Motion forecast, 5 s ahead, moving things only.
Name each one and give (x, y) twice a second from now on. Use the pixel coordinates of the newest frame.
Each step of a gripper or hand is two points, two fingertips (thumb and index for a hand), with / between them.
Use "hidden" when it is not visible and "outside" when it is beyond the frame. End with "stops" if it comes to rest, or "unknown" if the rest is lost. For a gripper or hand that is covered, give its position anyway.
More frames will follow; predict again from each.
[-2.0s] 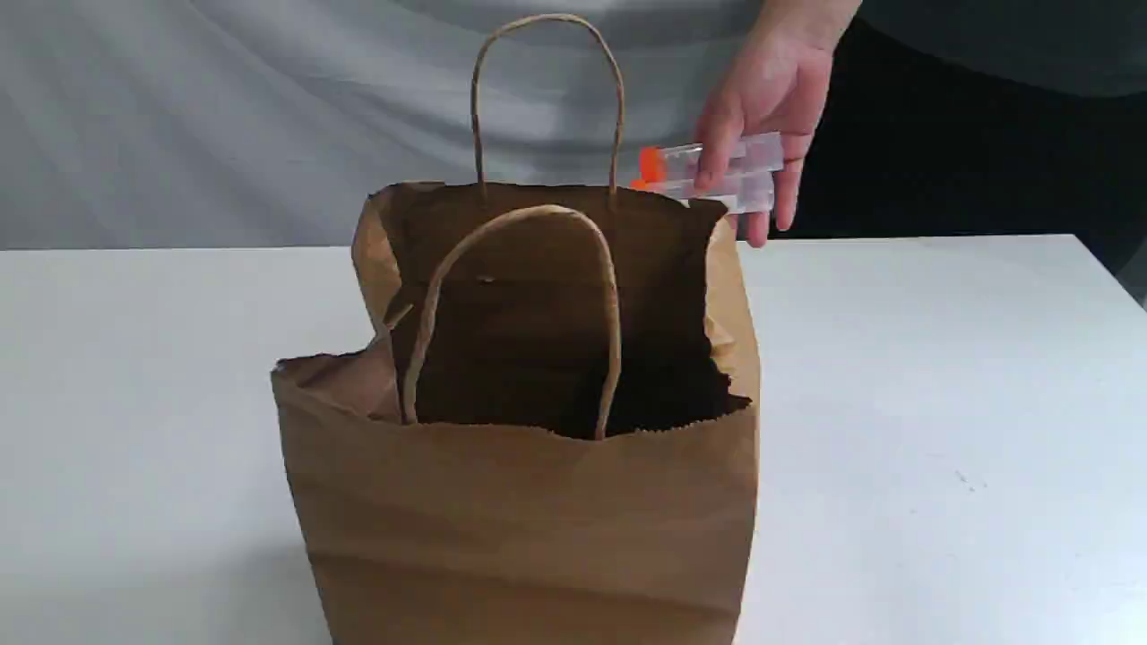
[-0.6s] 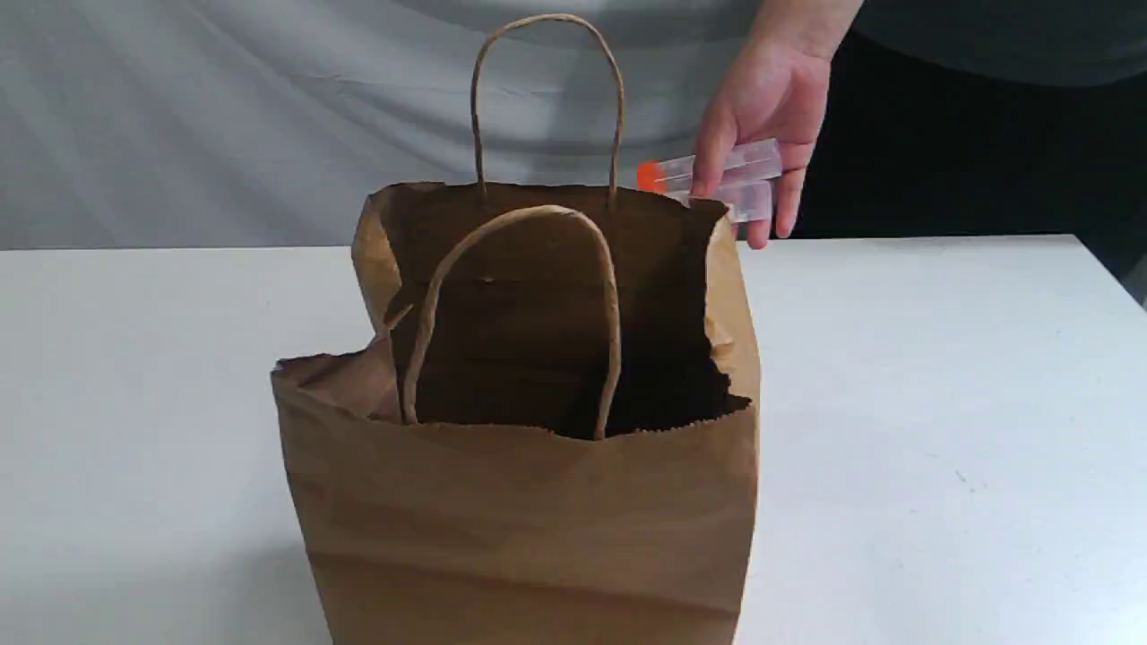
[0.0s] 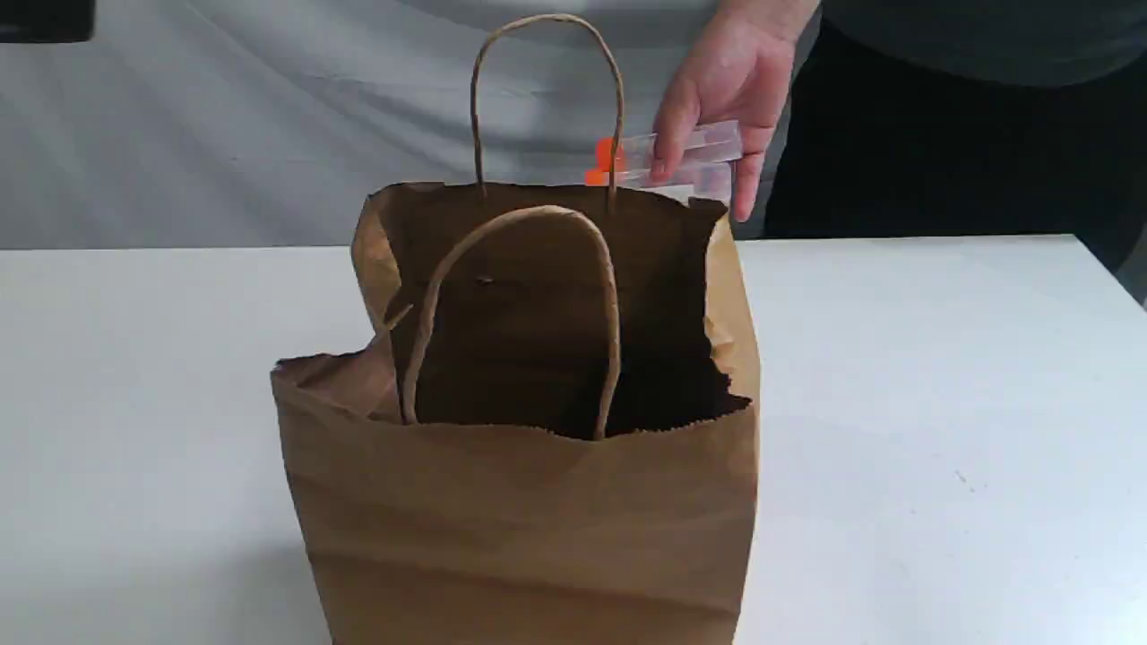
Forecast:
brown paper bag: (527, 448) (527, 448) (527, 448) (529, 444) (533, 434) (536, 425) (535, 432) (532, 439) (532, 439) (528, 438) (536, 425)
clear tube with orange cap: (668, 147) (692, 152) (685, 132) (680, 115) (676, 117) (672, 118) (675, 120) stops
clear tube with orange cap: (658, 185) (684, 190) (673, 170) (669, 156) (665, 156) (661, 156) (665, 159) stops
left gripper: (91, 25)/(91, 4) (382, 218)/(382, 170) (478, 346)/(457, 246) (513, 318)/(496, 262) (522, 271)/(511, 230) (530, 224)/(527, 197) (532, 244)/(526, 218) (529, 265)/(523, 238) stops
right gripper: outside outside outside outside outside outside outside outside (709, 146)/(691, 124) (668, 202)/(657, 178) (627, 242)/(622, 220)
human hand: (660, 176)/(686, 211) (684, 182)/(709, 225) (673, 158)/(693, 206) (671, 140)/(663, 190) (667, 143)/(671, 190) (663, 145)/(679, 190) (663, 149)/(683, 195) (679, 156)/(691, 201) (677, 149)/(668, 196) (677, 150)/(675, 197) (674, 147)/(679, 197)

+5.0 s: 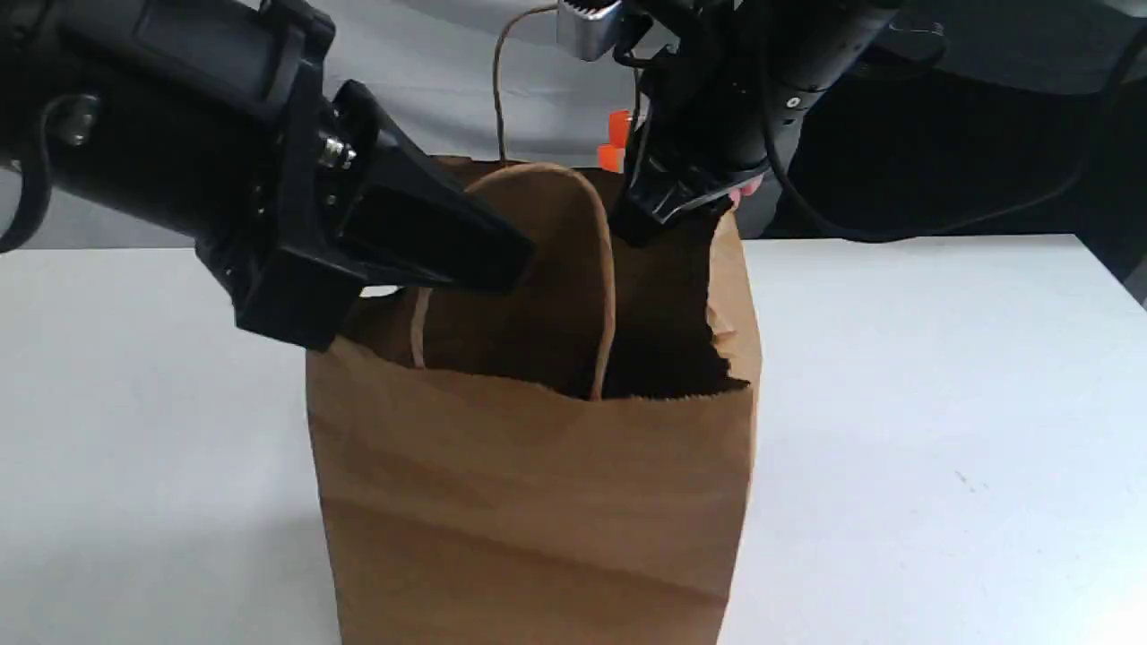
brown paper bag: (536, 425) (510, 421) (444, 394) (423, 393) (403, 391) (419, 378) (472, 371) (496, 388) (509, 394) (516, 393) (532, 391)
clear tube with orange cap: (681, 122) (665, 106) (629, 79) hidden hidden hidden hidden hidden hidden hidden hidden
clear tube with orange cap: (672, 159) (656, 143) (618, 115) hidden hidden hidden hidden hidden hidden hidden hidden
left gripper: (523, 267)/(518, 242) (531, 243)/(528, 218) (544, 147)/(546, 123) (537, 121)/(541, 94) (531, 95)/(537, 64) (518, 84)/(525, 52) (513, 123)/(520, 95) (501, 224)/(506, 198) (501, 273)/(504, 246) (508, 296)/(507, 265) (481, 276)/(484, 245)
right gripper: (627, 242)/(622, 220) (612, 235)/(607, 213) (591, 224)/(587, 206) (578, 234)/(574, 216) (565, 243)/(560, 225) (567, 217)/(562, 199) (602, 193)/(596, 175) (616, 211)/(609, 193) (625, 219)/(618, 201) (633, 223)/(626, 205) (615, 222)/(609, 201)
human hand: (674, 147)/(679, 197) (658, 130)/(665, 181) (624, 99)/(634, 150) outside outside outside outside (873, 188)/(891, 210) outside outside outside

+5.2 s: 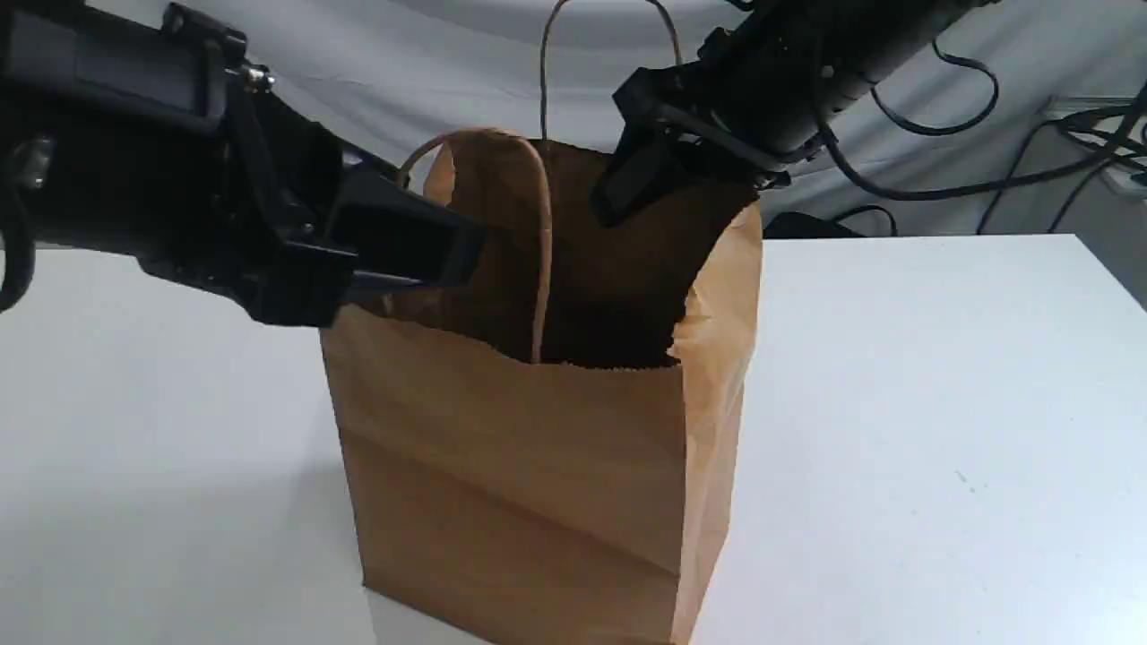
left gripper: (468, 263)/(473, 233) (396, 251)/(403, 220) outside outside outside outside outside outside outside outside outside
right gripper: (606, 220)/(600, 199) (665, 177)/(733, 167) outside outside outside outside outside outside outside outside outside

